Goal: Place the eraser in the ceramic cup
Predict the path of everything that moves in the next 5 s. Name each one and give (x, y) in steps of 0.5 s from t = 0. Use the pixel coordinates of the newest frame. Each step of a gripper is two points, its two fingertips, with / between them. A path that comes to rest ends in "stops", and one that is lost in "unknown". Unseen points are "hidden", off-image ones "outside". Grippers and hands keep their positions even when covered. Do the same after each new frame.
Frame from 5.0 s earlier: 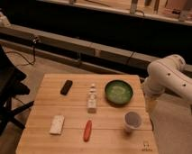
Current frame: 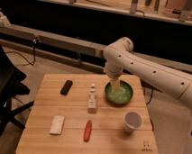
robot's right gripper: (114, 91)/(105, 73) (110, 90)/(101, 72) (106, 88)/(96, 71) (101, 86)/(90, 70) (97, 85)/(86, 70) (92, 83)/(80, 69) (89, 82)/(77, 68) (86, 81)/(73, 68) (82, 81)/(70, 68) (79, 82)/(67, 69) (77, 83)/(66, 70)

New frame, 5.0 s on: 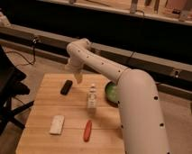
robot's right gripper: (77, 83)/(66, 70) (76, 84)/(65, 70) (76, 85)/(65, 71) (76, 85)/(65, 72) (76, 86)/(65, 73) (75, 87)/(64, 74) (75, 88)/(64, 76) (75, 89)/(63, 77) (75, 89)/(63, 77) stops

